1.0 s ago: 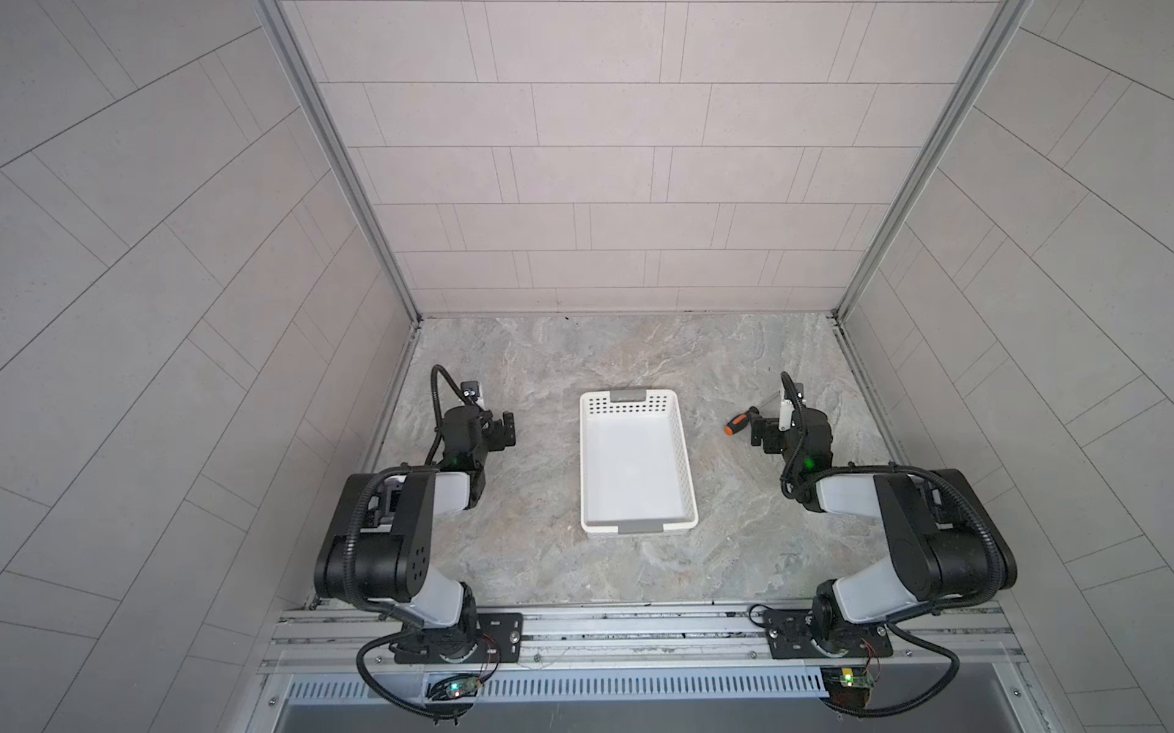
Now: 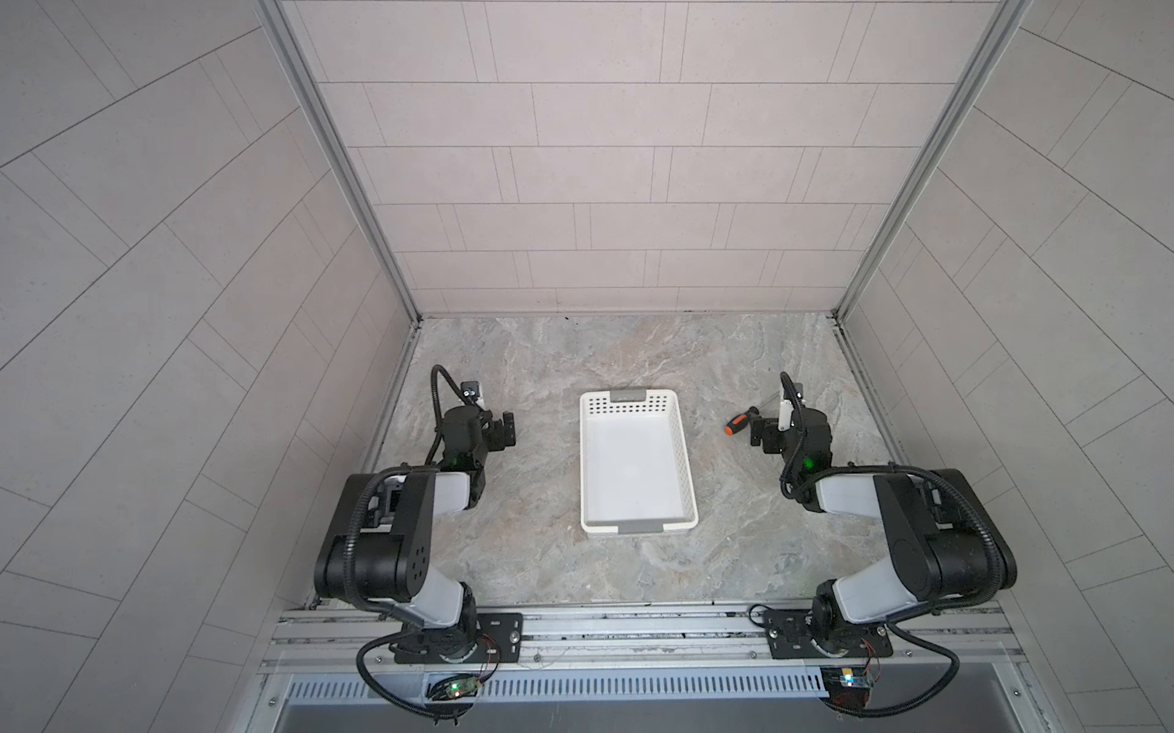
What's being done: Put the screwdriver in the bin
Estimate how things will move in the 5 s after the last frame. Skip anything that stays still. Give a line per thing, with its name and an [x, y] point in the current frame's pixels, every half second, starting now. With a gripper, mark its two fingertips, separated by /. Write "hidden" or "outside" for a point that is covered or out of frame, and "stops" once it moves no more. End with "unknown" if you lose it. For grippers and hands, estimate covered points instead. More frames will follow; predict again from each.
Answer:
black and orange screwdriver: [750, 414] [750, 414] [750, 414] [750, 414] [750, 414] [750, 414] [750, 414] [726, 420] [701, 425] [669, 437] [625, 457]
left gripper: [459, 434]/[506, 434] [457, 434]/[504, 434] [449, 398]/[497, 385] [513, 394]/[559, 394] [526, 399]/[569, 402] [537, 403]/[578, 410] [536, 403]/[576, 410] [524, 405]/[568, 413] [512, 406]/[560, 415] [501, 407]/[553, 414] [497, 407]/[552, 412]
right gripper: [756, 434]/[803, 436] [758, 425]/[805, 431] [780, 367]/[825, 387] [747, 388]/[785, 412] [737, 400]/[770, 423] [726, 412]/[756, 434] [737, 420]/[750, 429] [716, 429]/[730, 433] [695, 438]/[709, 437] [667, 452]/[681, 447] [623, 470]/[638, 464]

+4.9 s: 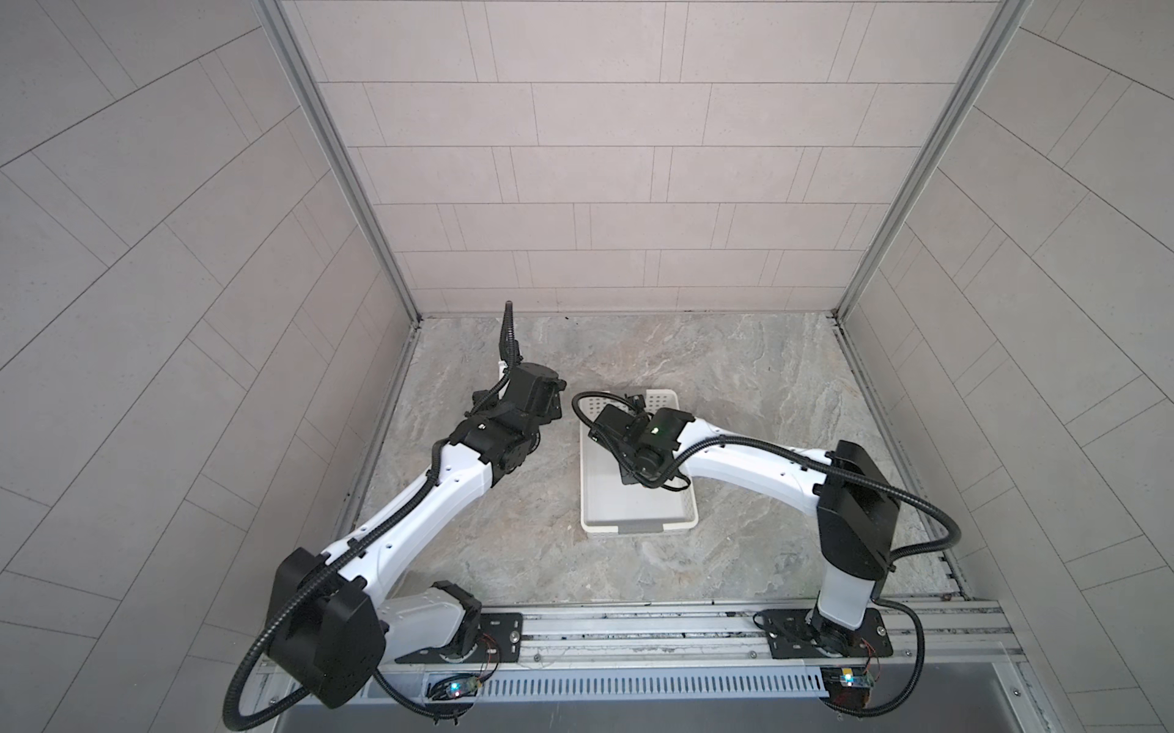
left gripper: [497, 407]/[552, 412] [495, 407]/[550, 412] [493, 407]/[550, 412] [491, 411]/[548, 415] [489, 415]/[546, 418] [487, 420]/[542, 422] [473, 421]/[529, 420] [464, 430]/[521, 430] [435, 449]/[488, 438] [438, 454]/[489, 441] [449, 449]/[499, 439]
right gripper: [626, 467]/[640, 462] [614, 482]/[627, 475] [609, 482]/[633, 467] [625, 464]/[658, 455] [641, 447]/[684, 443] [693, 413]/[742, 419] [746, 394]/[794, 405] [755, 397]/[805, 403] [741, 414]/[792, 414] [749, 422]/[799, 422] [750, 429]/[800, 429]

